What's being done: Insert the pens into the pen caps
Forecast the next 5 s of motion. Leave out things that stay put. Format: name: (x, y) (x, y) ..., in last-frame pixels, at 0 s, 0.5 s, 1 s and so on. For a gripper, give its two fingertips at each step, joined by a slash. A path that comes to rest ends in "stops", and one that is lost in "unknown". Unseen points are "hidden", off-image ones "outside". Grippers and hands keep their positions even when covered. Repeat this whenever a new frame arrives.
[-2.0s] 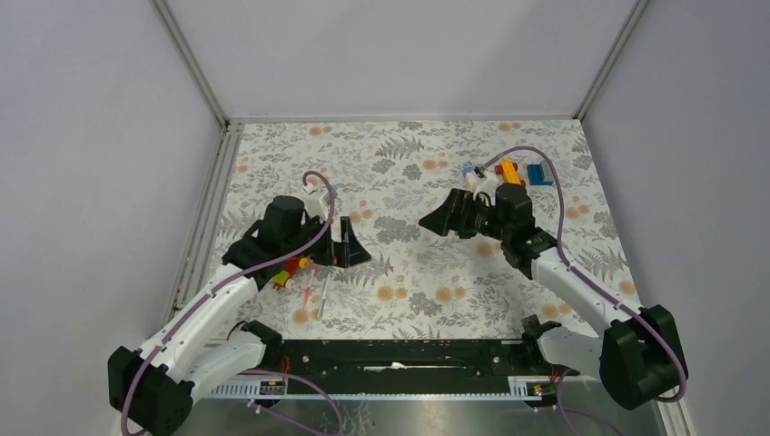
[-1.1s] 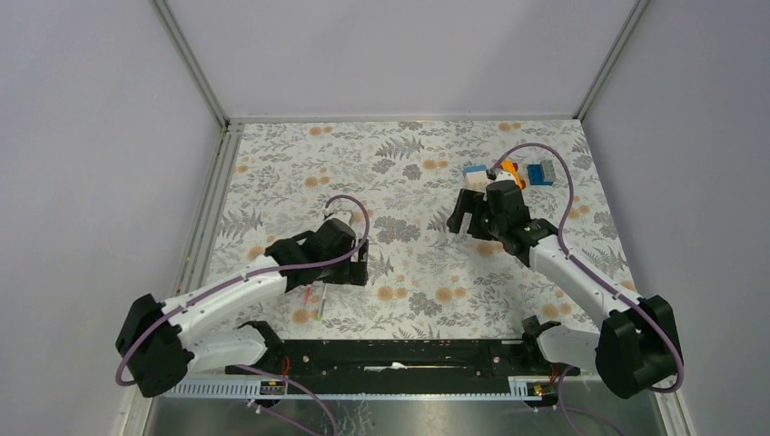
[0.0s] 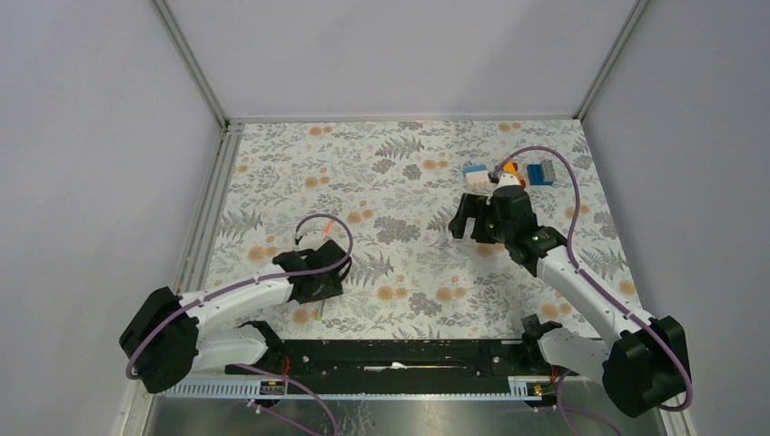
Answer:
white pen: (324, 294) (324, 294) (330, 292) (344, 289) (362, 282) (389, 260) (411, 249) (408, 246) (397, 254) (391, 263) (387, 266)
robot's left gripper: (313, 293)/(333, 289) (316, 293)/(333, 289) (329, 287)/(332, 287) (342, 284)/(343, 284) (363, 273)/(364, 273) (390, 252)/(391, 252) (412, 239)/(413, 239) (410, 236)/(411, 236) (397, 247)/(398, 247) (392, 252)/(393, 252) (387, 257)/(388, 257)
robot's right gripper: (450, 226)/(480, 229) (461, 225)/(493, 230) (464, 225)/(496, 230) (467, 227)/(498, 233) (445, 235)/(468, 237) (432, 246)/(448, 247) (428, 247)/(437, 247) (449, 226)/(472, 232) (473, 218)/(495, 226) (475, 217)/(494, 220) (480, 223)/(490, 223)

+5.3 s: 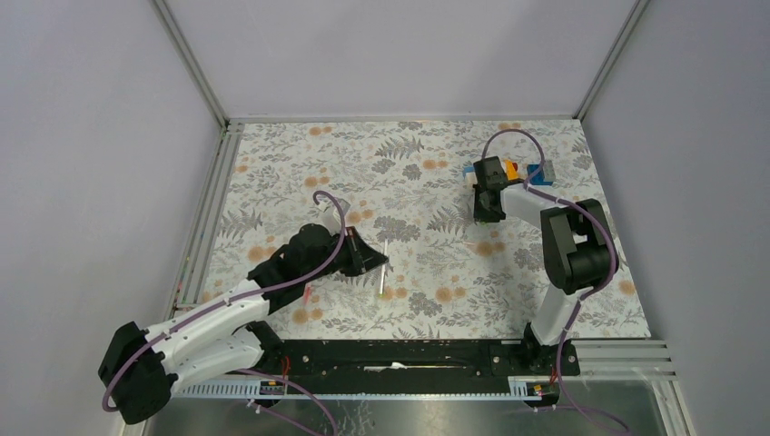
white pen: (384, 269) (375, 267) (364, 265) (350, 268) (338, 270) (342, 260) (349, 252) (358, 245) (365, 241) stops
green pen cap: (479, 220) hidden hidden hidden (380, 258) (382, 257) (383, 257) hidden hidden hidden hidden
robot's left gripper: (385, 258)/(386, 257) (379, 257)/(380, 257) (365, 256)/(366, 256) (345, 258)/(346, 258) (338, 260)/(339, 259) (336, 256)/(337, 255) (349, 241)/(350, 241) (360, 235)/(361, 234) stops
robot's right gripper: (482, 220)/(486, 220) (466, 223)/(470, 223) (425, 249)/(428, 250) (388, 259)/(391, 259) (371, 258)/(396, 255) (378, 249)/(409, 244) (379, 252)/(398, 247) (368, 255)/(382, 253) (364, 254)/(373, 253) (361, 252)/(366, 251) (360, 251)/(365, 250)

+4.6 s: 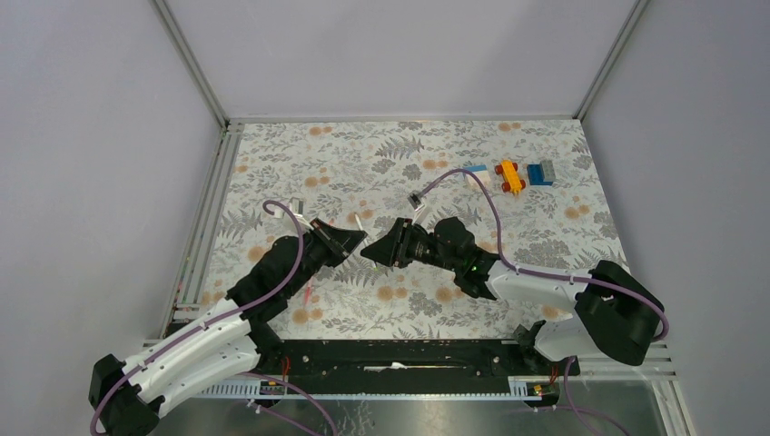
white pen: (366, 241) (366, 241) (366, 241) (366, 241) (367, 241) (383, 240) (415, 239) (440, 240) (446, 242) stops
robot's left gripper: (363, 232)/(364, 232) (362, 233)/(363, 233) (362, 233)/(363, 232) (362, 232)/(363, 232) (362, 232)/(363, 232) (350, 242)/(367, 232) (353, 257)/(376, 251) (372, 258)/(392, 256) (375, 260)/(391, 259) (378, 256)/(389, 255) (383, 255)/(386, 255)
robot's right gripper: (361, 252)/(366, 251) (360, 251)/(364, 250) (360, 253)/(363, 252) (359, 253)/(362, 252) (360, 252)/(362, 252) (371, 251)/(373, 251) (412, 249)/(414, 248) (438, 252)/(441, 252) (442, 255)/(445, 255) stops

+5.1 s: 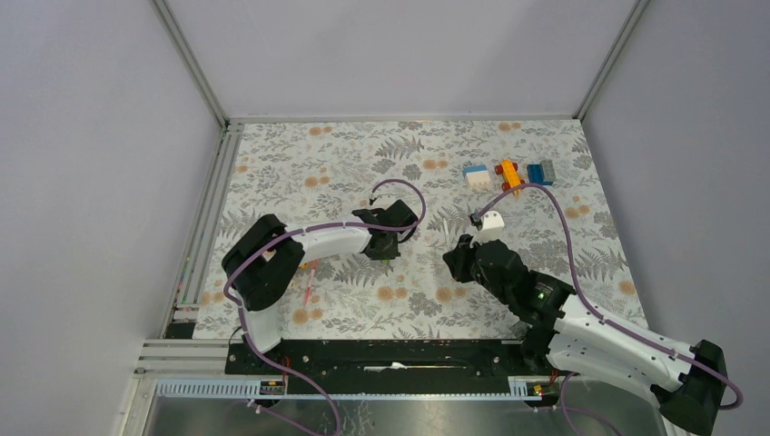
white pen: (449, 243) (450, 243) (446, 242) (437, 244) (430, 247) (423, 249) (413, 252) (406, 251) stops
green pen cap: (386, 258) hidden hidden (386, 230) (389, 222) (392, 214) stops
robot's left gripper: (384, 255)/(386, 255) (383, 255)/(385, 255) (382, 249)/(383, 249) (385, 233)/(386, 233) (392, 219)/(393, 219) (394, 213)/(394, 212) stops
robot's right gripper: (445, 255)/(448, 255) (446, 255)/(449, 254) (443, 254)/(446, 253) (433, 253)/(436, 252) (424, 252)/(426, 251) (418, 254)/(421, 253) (408, 263)/(410, 261) (404, 263)/(407, 262) stops

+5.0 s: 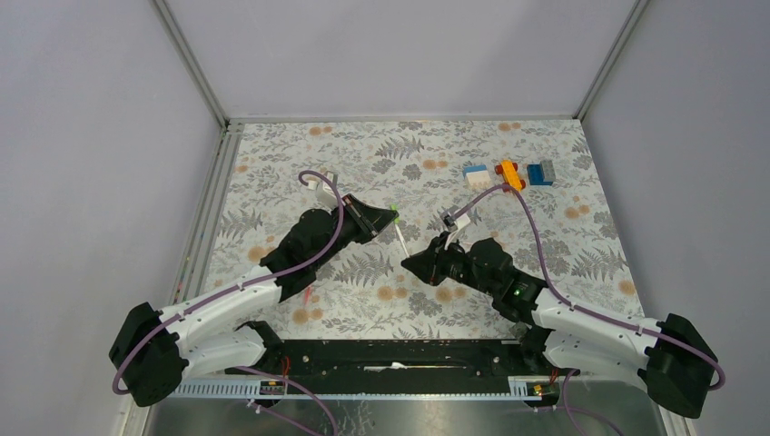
white pen: (404, 246) (404, 242) (400, 238) (397, 233) (396, 224) (397, 223) (401, 234) (401, 235) (400, 237) (398, 238) (392, 235)
green pen cap: (395, 213) (394, 214) (393, 213) (389, 208) (389, 199) (392, 200) (397, 211) (396, 214) (395, 215) (392, 216) (385, 214)
robot's left gripper: (394, 212)/(395, 212) (394, 214)/(395, 214) (393, 213)/(394, 213) (389, 211)/(390, 210) (393, 201)/(397, 200) (379, 198)/(401, 202) (388, 190)/(402, 195) (397, 198)/(407, 203) (399, 201)/(402, 202) (398, 204)/(400, 205) (389, 201)/(391, 201)
robot's right gripper: (402, 262)/(404, 260) (402, 258)/(404, 256) (396, 249)/(399, 248) (392, 246)/(395, 245) (390, 237)/(392, 235) (392, 235)/(393, 232) (394, 243)/(396, 241) (394, 246)/(396, 243) (394, 248)/(395, 246) (393, 249)/(395, 246) (387, 244)/(389, 242)

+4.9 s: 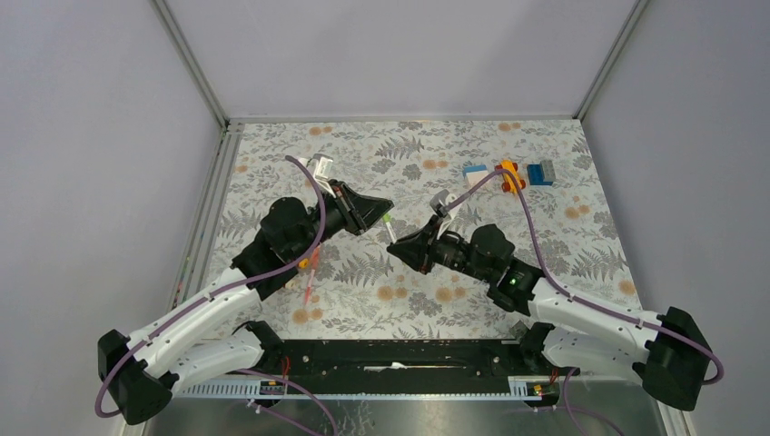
white pen: (392, 236) (390, 229) (389, 230) (388, 230) (387, 232) (386, 234) (386, 235) (394, 215) (396, 233) (393, 238) (390, 238)
green pen cap: (385, 214) (381, 208) (380, 210) (379, 211) (379, 211) (379, 212) (379, 211) (389, 192) (391, 211) (388, 216) (385, 217)
robot's left gripper: (390, 202)/(392, 203) (385, 196)/(388, 196) (381, 192)/(384, 191) (378, 205)/(381, 203) (381, 203)/(383, 202) (385, 200)/(386, 200) (384, 211)/(387, 211) (379, 233)/(395, 234) (374, 208)/(389, 211) (392, 207)/(395, 207) (380, 203)/(382, 203)
robot's right gripper: (388, 245)/(390, 243) (385, 237)/(387, 234) (386, 228)/(389, 226) (392, 235)/(395, 233) (387, 242)/(389, 239) (382, 244)/(384, 242) (386, 249)/(388, 247) (389, 227)/(391, 225) (389, 243)/(391, 240) (388, 251)/(389, 249) (381, 242)/(383, 240)

